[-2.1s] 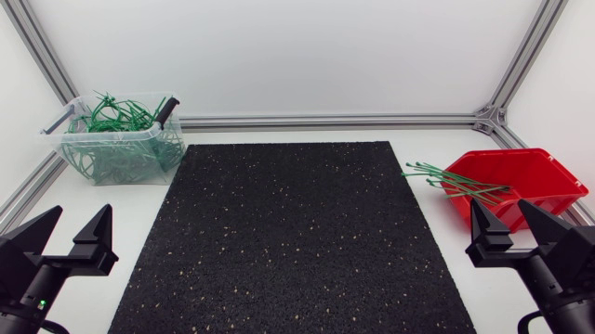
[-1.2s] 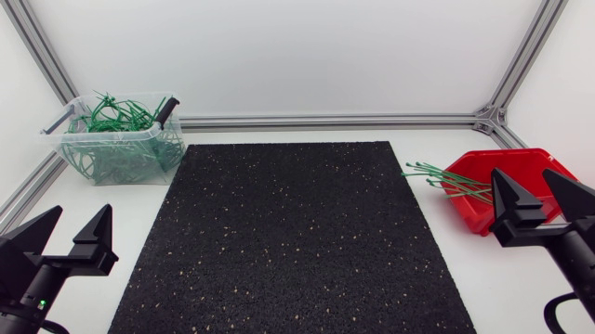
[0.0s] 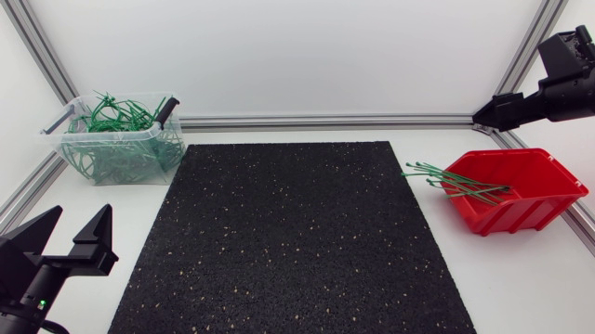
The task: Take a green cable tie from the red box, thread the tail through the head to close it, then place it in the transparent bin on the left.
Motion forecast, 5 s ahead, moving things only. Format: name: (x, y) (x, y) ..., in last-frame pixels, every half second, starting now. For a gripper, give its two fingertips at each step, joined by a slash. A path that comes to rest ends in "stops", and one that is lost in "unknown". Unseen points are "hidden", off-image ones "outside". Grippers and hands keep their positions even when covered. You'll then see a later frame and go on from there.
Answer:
green cable tie: (477, 192) (477, 192) (477, 192) (477, 192) (477, 192) (476, 192) (480, 182) (481, 157) (452, 144) (396, 175) (366, 204)
robot's right gripper: (468, 120)/(507, 111) (468, 164)/(481, 136) (467, 200)/(465, 167) (455, 207)/(452, 184) (453, 207)/(451, 193) (451, 204)/(450, 199) (451, 194)/(450, 194) (460, 117)/(460, 117) (426, 93)/(426, 93) (369, 109)/(369, 109) (329, 142)/(329, 142)

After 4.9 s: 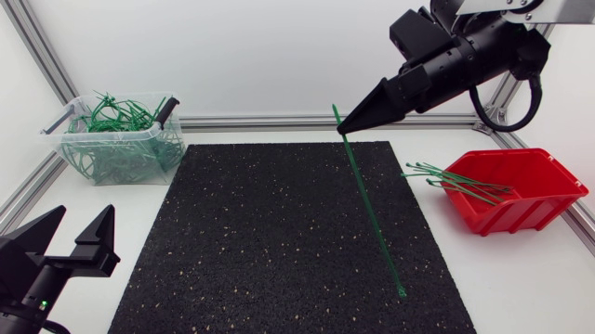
green cable tie: (368, 201) (357, 216) (347, 217) (347, 206) hidden hidden (324, 245) stops
robot's left gripper: (67, 208)/(119, 207) (67, 208)/(119, 207) (67, 208)/(119, 207) (67, 208)/(119, 207) (67, 208)/(118, 207) (66, 208)/(118, 207) (66, 208)/(118, 207) (66, 208)/(118, 208) (88, 217)/(136, 220) (120, 201)/(163, 209) (141, 202)/(176, 210)
robot's right gripper: (335, 133)/(335, 133) (318, 162)/(318, 162) (305, 177)/(305, 177) (311, 158)/(311, 158) (291, 201)/(291, 201) (253, 244)/(258, 231) (291, 243)/(306, 212) (368, 247)/(375, 216) (389, 256)/(388, 231) (386, 254)/(385, 240) (384, 245)/(384, 242)

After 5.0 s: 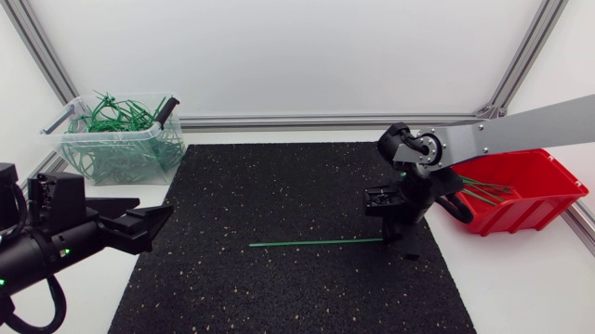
green cable tie: (322, 242) (326, 224) (318, 213) (304, 207) (280, 204) (260, 199) (262, 213) (251, 200) (252, 208) (253, 216) (246, 210)
robot's left gripper: (141, 202)/(176, 210) (147, 201)/(177, 203) (168, 190)/(188, 197) (191, 186)/(203, 207) (226, 176)/(233, 201) (252, 169)/(258, 195) (249, 167)/(254, 197) (255, 175)/(263, 212) (268, 173)/(280, 213) (280, 174)/(295, 213) (285, 177)/(297, 204)
robot's right gripper: (384, 245)/(384, 242) (388, 215)/(388, 213) (388, 196)/(387, 193) (370, 167)/(368, 164) (327, 163)/(327, 162) (312, 145)/(312, 144) (315, 161)/(315, 161) (327, 150)/(327, 150) (329, 182)/(329, 182) stops

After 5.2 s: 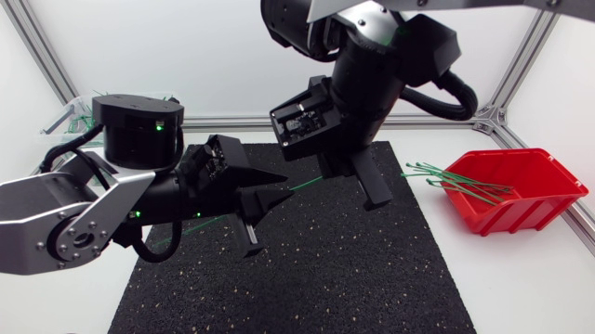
green cable tie: (243, 207) (256, 218) (251, 209) (247, 199) (265, 221) (296, 263) stops
robot's left gripper: (288, 181)/(295, 196) (288, 206)/(289, 207) (283, 207)/(283, 208) (278, 164)/(278, 164) (287, 177)/(292, 183) (273, 178)/(290, 203) (281, 195)/(297, 222) (291, 226)/(305, 255) (293, 222)/(307, 251) (295, 229)/(309, 259) (292, 237)/(305, 266)
robot's right gripper: (324, 180)/(324, 180) (331, 183)/(324, 164) (374, 178)/(368, 130) (393, 194)/(391, 147) (399, 199)/(397, 150) (410, 205)/(409, 156) (409, 225)/(407, 178) (405, 231)/(403, 184) (403, 233)/(401, 186) (403, 235)/(401, 188) (404, 238)/(401, 191)

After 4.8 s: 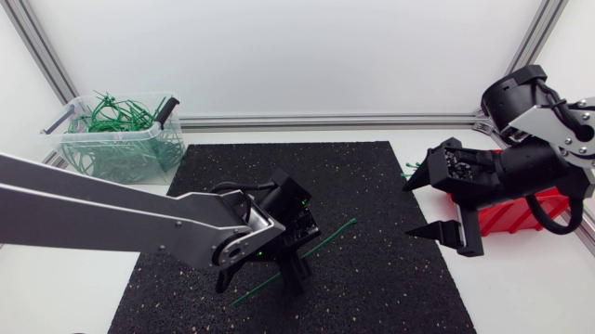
green cable tie: (296, 263) (295, 262) (295, 262) (295, 262) (295, 262) (295, 262) (290, 247) (286, 232) (286, 225) (285, 218) (283, 217)
robot's left gripper: (293, 235)/(306, 265) (284, 227)/(297, 253) (291, 233)/(303, 260) (278, 221)/(293, 252) (263, 215)/(280, 249) (262, 215)/(278, 249) (263, 215)/(279, 250) (264, 212)/(281, 247) (277, 196)/(293, 236) (293, 194)/(307, 235) (296, 196)/(306, 226)
robot's right gripper: (404, 237)/(401, 191) (404, 239)/(402, 192) (404, 244)/(401, 196) (382, 236)/(373, 197) (363, 225)/(353, 200) (353, 225)/(346, 212) (351, 224)/(348, 217) (358, 220)/(357, 219) (365, 217)/(364, 215) stops

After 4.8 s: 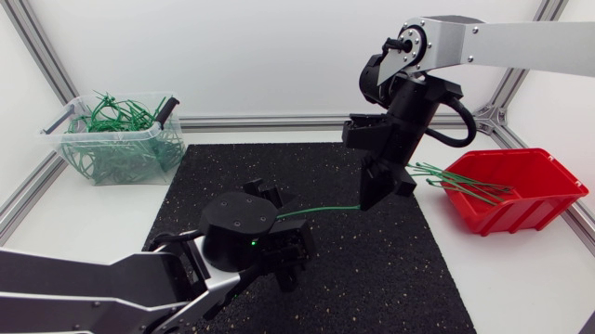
green cable tie: (284, 215) (282, 220) (283, 218) (276, 209) (270, 200) (257, 196) (257, 173) (278, 181) (284, 177) (280, 169) (278, 173)
robot's left gripper: (296, 197)/(308, 233) (297, 200)/(304, 221) (298, 211)/(299, 216) (293, 222)/(293, 223) (280, 205)/(280, 205) (276, 192)/(276, 193) (276, 173)/(276, 173) (298, 170)/(298, 170) (304, 161)/(304, 161) (298, 153)/(298, 153) (296, 157)/(296, 157)
robot's right gripper: (361, 212)/(361, 211) (360, 216)/(360, 215) (361, 217)/(361, 216) (362, 220)/(357, 203) (374, 196)/(366, 165) (371, 179)/(362, 152) (340, 192)/(327, 164) (309, 208)/(300, 182) (291, 211)/(287, 191) (272, 207)/(272, 194) (270, 195)/(271, 190)

